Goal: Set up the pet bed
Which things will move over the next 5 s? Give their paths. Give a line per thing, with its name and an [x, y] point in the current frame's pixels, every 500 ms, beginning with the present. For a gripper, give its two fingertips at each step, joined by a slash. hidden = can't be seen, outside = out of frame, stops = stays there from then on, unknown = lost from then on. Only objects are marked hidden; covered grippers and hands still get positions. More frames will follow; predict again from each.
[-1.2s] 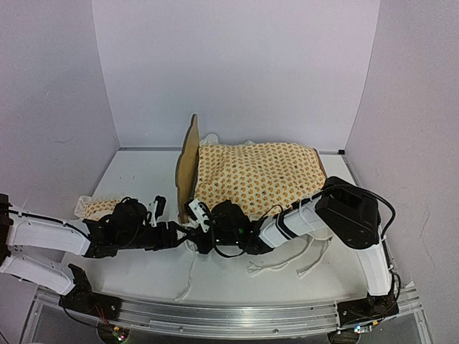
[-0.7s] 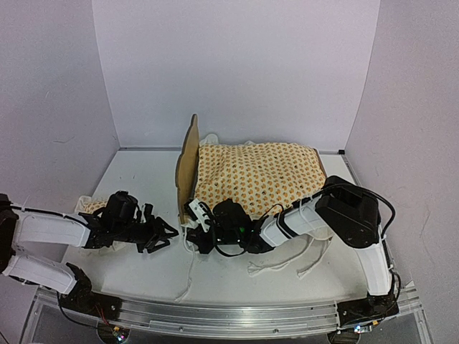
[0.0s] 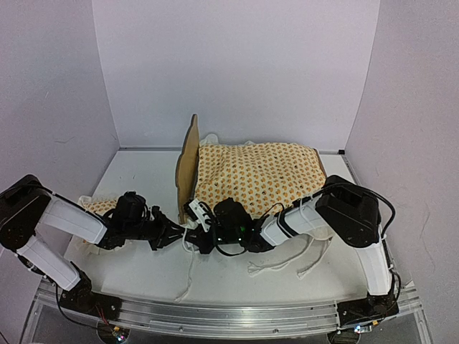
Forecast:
small frilled patterned pillow: [103, 225] [103, 225] [103, 225] [103, 225] [103, 225] [103, 225] [103, 225] [103, 225] [108, 227] [108, 210] [133, 176]
white tie cord: [186, 240] [185, 240] [182, 237] [179, 238] [170, 210] [159, 202] [153, 223] [151, 242] stops
white tie cord: [190, 271] [190, 271] [190, 271] [194, 269] [218, 251] [221, 250] [221, 255] [219, 259] stops
robot's left gripper: [183, 234]/[185, 230] [179, 231]/[179, 231] [175, 232]/[175, 231] [168, 239]/[168, 239] [151, 191]/[151, 191] [121, 154]/[122, 154] [123, 224]/[134, 217] [97, 180]/[118, 165] [83, 221]/[99, 206] [101, 211]/[103, 209] [117, 115]/[117, 115]
robot's right gripper: [185, 238]/[185, 238] [197, 252]/[209, 246] [184, 280]/[201, 266] [194, 278]/[201, 271] [247, 265]/[247, 265] [252, 258]/[252, 258] [233, 271]/[242, 261] [293, 229]/[314, 210] [309, 232]/[329, 213] [303, 237]/[324, 217] [280, 229]/[302, 211]

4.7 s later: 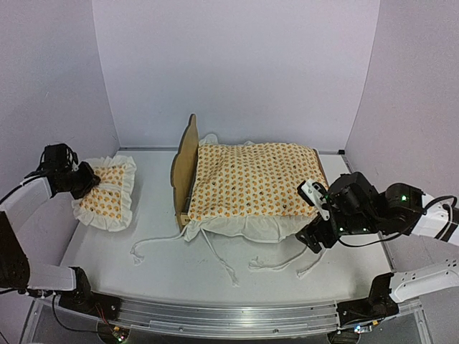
small frilled patterned pillow: [105, 193] [158, 162] [212, 131] [226, 123] [227, 128] [224, 138] [216, 149] [209, 160] [211, 164] [212, 168] [214, 171]
robot's left gripper: [99, 180]/[99, 179] [174, 73]/[174, 73] [234, 104]/[233, 104] [221, 102]/[220, 102] [240, 109]/[239, 109] [179, 112]/[170, 106] [146, 99]/[139, 98] [151, 115]/[146, 113] [152, 117]/[146, 115] [152, 118]/[147, 115] [121, 122]/[136, 114]
robot's right gripper: [297, 236]/[319, 215] [256, 199]/[276, 191] [244, 162]/[254, 161] [246, 145]/[242, 141] [231, 146]/[229, 141] [232, 161]/[233, 161] [232, 168]/[233, 168] [212, 168]/[214, 169] [206, 167]/[215, 176] [207, 162]/[227, 173] [316, 174]/[343, 176]

